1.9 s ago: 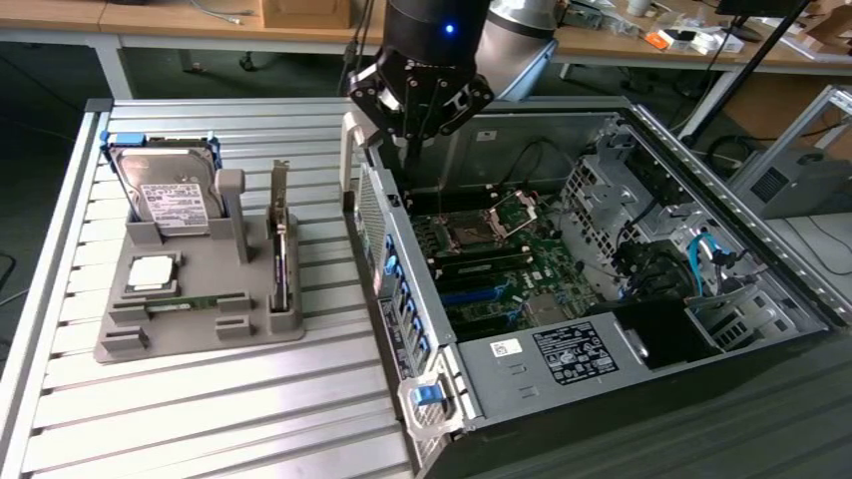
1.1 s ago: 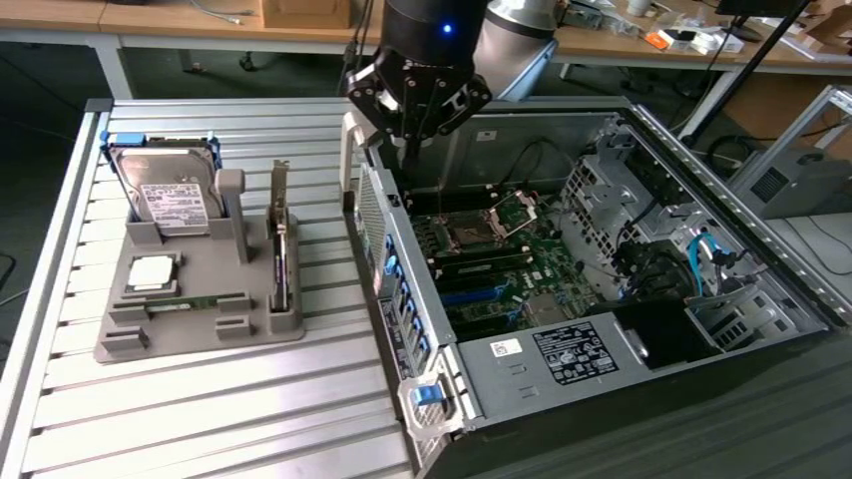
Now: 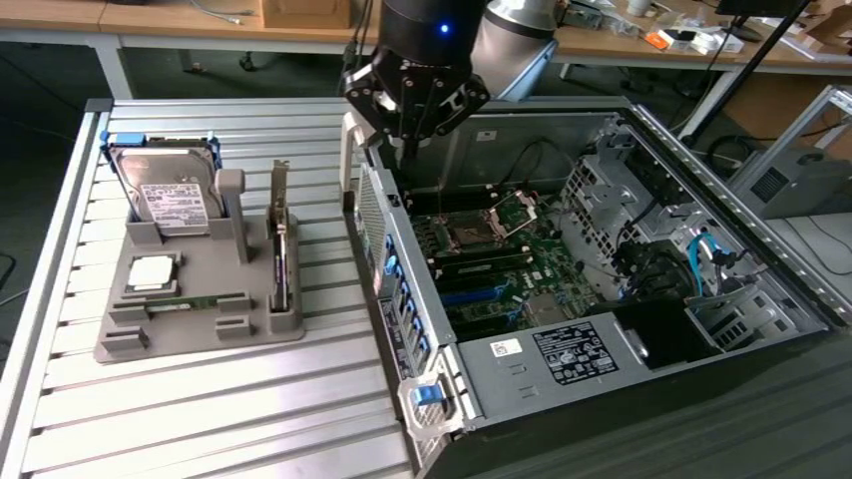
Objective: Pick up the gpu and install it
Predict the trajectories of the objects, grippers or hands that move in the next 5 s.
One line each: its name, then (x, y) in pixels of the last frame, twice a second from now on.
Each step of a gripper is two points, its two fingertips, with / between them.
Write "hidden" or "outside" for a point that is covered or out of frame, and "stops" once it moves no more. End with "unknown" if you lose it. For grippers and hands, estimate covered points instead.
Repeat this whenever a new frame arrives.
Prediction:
gripper: (404, 161)/(404, 161) (403, 161)/(403, 161) (402, 161)/(402, 161) (401, 161)/(401, 161) (399, 161)/(399, 161) (396, 161)/(396, 161) (393, 162)/(392, 162) (391, 162)/(390, 162) (388, 162)/(388, 162) stops

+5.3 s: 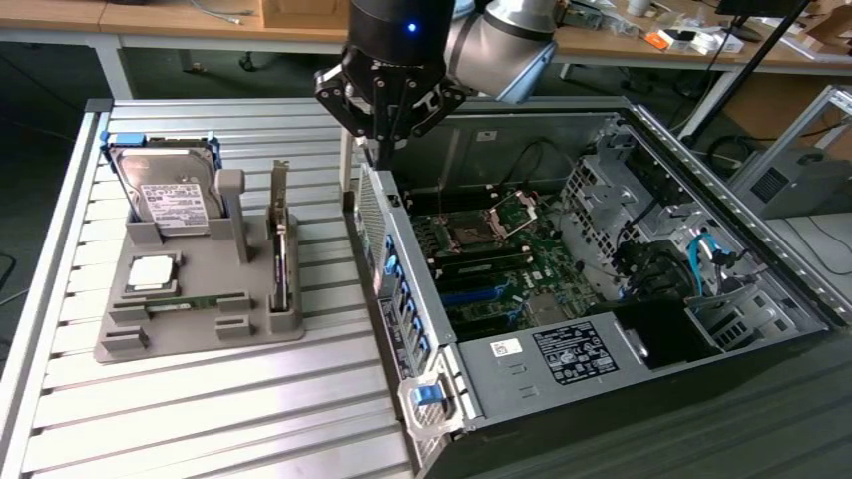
gripper: (381, 162)/(381, 162) (377, 163)/(377, 163) (372, 163)/(372, 163) (368, 163)/(368, 163) (364, 163)/(364, 163) (360, 163)/(360, 163) (356, 164)/(355, 164) (352, 164)/(352, 164) (349, 164)/(349, 164) (345, 164)/(345, 164) (341, 165)/(341, 165)

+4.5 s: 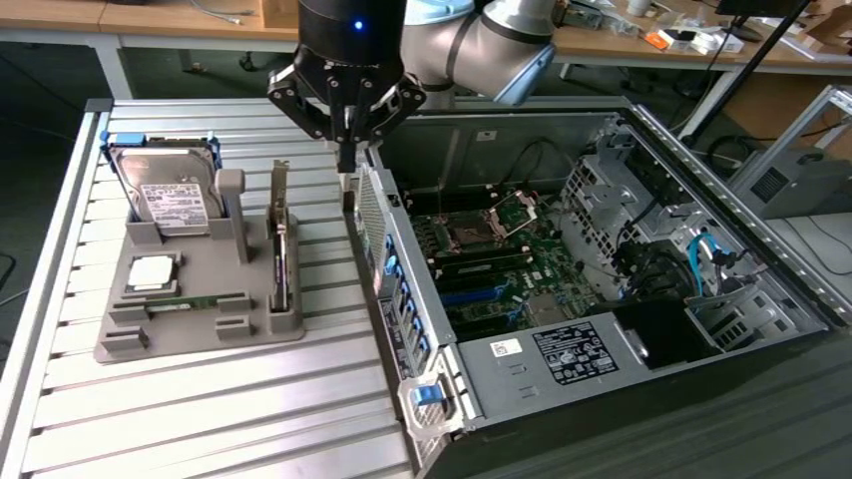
gripper: (345, 164)/(345, 164) (341, 165)/(341, 165) (336, 165)/(335, 165) (330, 165)/(329, 165) (325, 166)/(324, 166) (318, 166)/(317, 166) (311, 166)/(310, 166) stops

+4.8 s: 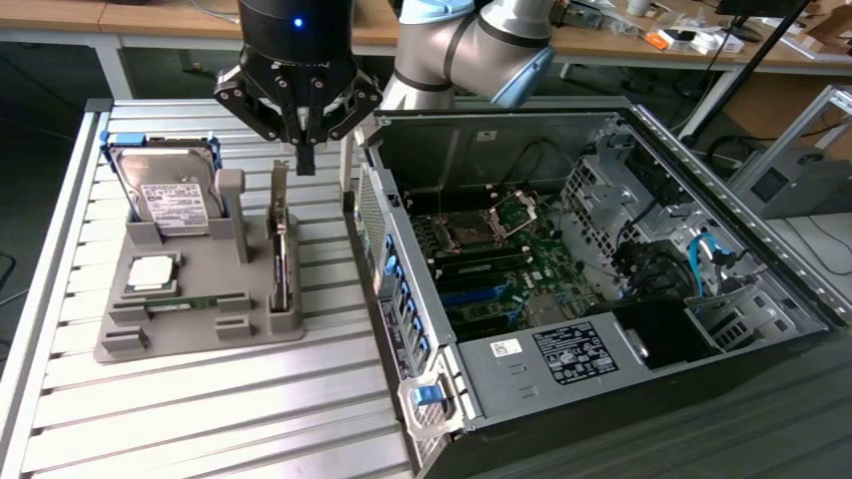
gripper: (305, 167)/(305, 167) (313, 167)/(298, 167) (320, 166)/(290, 167) (320, 166)/(290, 167) (324, 166)/(286, 166) (320, 169)/(282, 169) (318, 174)/(281, 175) (317, 179)/(280, 179) (317, 182)/(280, 183) stops

